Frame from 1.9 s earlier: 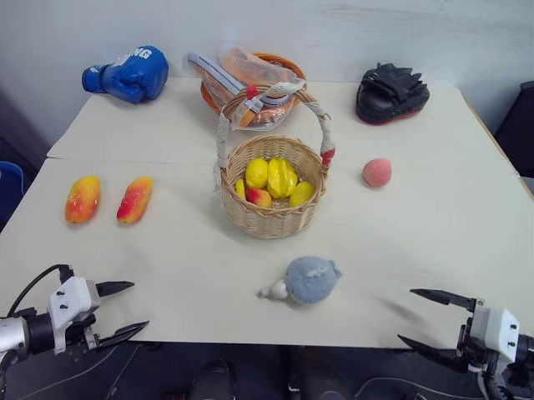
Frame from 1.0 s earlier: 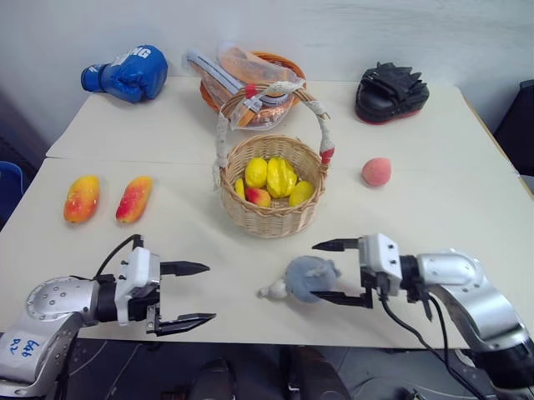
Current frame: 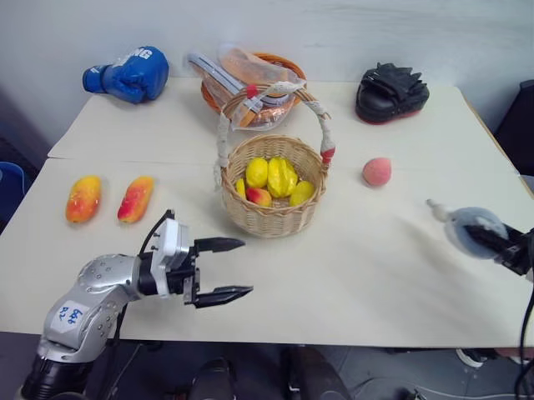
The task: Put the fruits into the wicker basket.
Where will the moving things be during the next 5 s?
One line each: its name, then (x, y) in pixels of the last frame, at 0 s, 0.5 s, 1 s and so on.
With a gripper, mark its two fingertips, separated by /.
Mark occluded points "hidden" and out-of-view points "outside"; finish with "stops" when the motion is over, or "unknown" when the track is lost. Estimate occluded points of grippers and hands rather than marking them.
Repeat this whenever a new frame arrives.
grey-blue plush toy: (473, 231) (478, 231) (486, 236) (490, 242) (491, 243) (491, 243) (509, 253) (496, 244) (499, 248) (504, 253) (496, 245)
plump yellow-red mango: (83, 199) (76, 204) (76, 204) (84, 198) (82, 198) (74, 194) (196, 184) (275, 188) (282, 186) (291, 184) (283, 183)
slender red-yellow mango: (134, 199) (129, 203) (128, 203) (136, 198) (134, 198) (133, 198) (155, 191) (139, 197) (143, 195) (149, 193) (139, 195)
pink peach: (377, 173) (371, 169) (372, 168) (378, 174) (377, 173) (377, 173) (394, 179) (380, 173) (384, 175) (390, 179) (382, 174)
wicker basket with handle: (273, 173) (266, 173) (266, 173) (275, 175) (273, 174) (273, 173) (290, 174) (278, 173) (282, 174) (288, 174) (280, 173)
left gripper: (245, 243)/(254, 288) (204, 228)/(221, 266) (109, 243)/(142, 265) (45, 231)/(55, 241) (80, 201)/(85, 205) (85, 193)/(93, 197) (190, 172)/(203, 206) (262, 155)/(279, 189) (133, 214)/(142, 232) (12, 243)/(54, 242) (118, 202)/(137, 208)
right gripper: (471, 219)/(463, 227) (494, 191)/(467, 209) (411, 207)/(388, 244) (334, 232)/(319, 280) (316, 224)/(299, 277) (315, 208)/(295, 259) (391, 193)/(355, 233) (395, 208)/(359, 243) (357, 213)/(329, 255) (326, 218)/(305, 265) (320, 205)/(298, 251)

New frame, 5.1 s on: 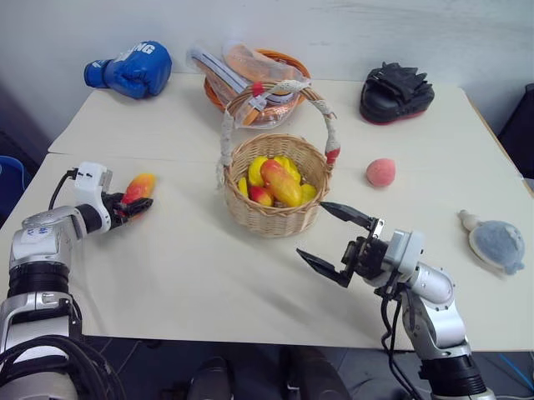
grey-blue plush toy: (495, 243) (508, 253) (501, 246) (503, 247) (498, 240) (495, 237) (489, 231) hidden hidden hidden (487, 232)
plump yellow-red mango: (281, 182) (295, 183) (286, 182) (287, 181) (281, 180) (275, 177) (269, 177) (270, 177) (274, 177) (278, 177) (270, 178)
slender red-yellow mango: (137, 196) (174, 184) (273, 162) (280, 197) (274, 197) (269, 195) (263, 195) (264, 195) (268, 195) (272, 195) (262, 197)
pink peach: (380, 173) (395, 177) (385, 173) (388, 175) (383, 172) (378, 168) (370, 165) (338, 165) (290, 168) (243, 171) (235, 171)
wicker basket with handle: (278, 173) (292, 173) (284, 172) (285, 172) (278, 171) (272, 169) (265, 169) (266, 169) (270, 170) (274, 170) (266, 171)
left gripper: (139, 194)/(154, 201) (169, 177)/(184, 200) (266, 157)/(283, 179) (195, 155)/(213, 196) (191, 177)/(207, 215) (203, 175)/(220, 212) (207, 172)/(224, 210) (204, 171)/(221, 209) (194, 180)/(212, 216) (184, 188)/(202, 223) (186, 190)/(203, 226)
right gripper: (319, 202)/(296, 248) (355, 195)/(324, 237) (365, 197)/(330, 236) (459, 224)/(415, 245) (432, 165)/(394, 179) (391, 155)/(374, 155) (379, 156)/(361, 162) (364, 159)/(346, 174) (346, 167)/(328, 191) (327, 174)/(310, 208) (324, 165)/(314, 187)

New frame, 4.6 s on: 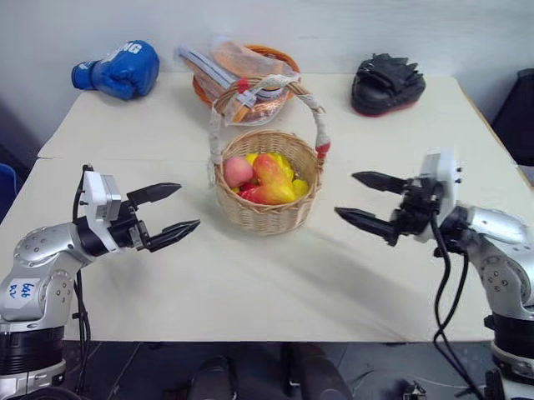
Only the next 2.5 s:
plump yellow-red mango: (272, 177) (270, 178) (282, 186) (338, 180) (394, 174) (426, 171)
slender red-yellow mango: (266, 194) (261, 198) (270, 208) (319, 193) (367, 179) (395, 170)
pink peach: (237, 171) (235, 171) (248, 177) (309, 167) (370, 156) (405, 149)
wicker basket with handle: (268, 169) (266, 172) (279, 181) (338, 174) (396, 168) (429, 164)
left gripper: (182, 186)/(200, 221) (187, 191)/(204, 227) (197, 193)/(211, 230) (198, 198)/(210, 235) (198, 204)/(209, 241) (185, 217)/(194, 254)
right gripper: (350, 174)/(334, 208) (318, 162)/(309, 182) (308, 161)/(305, 168) (381, 165)/(365, 175) (455, 169)/(425, 182) (516, 177)/(472, 201)

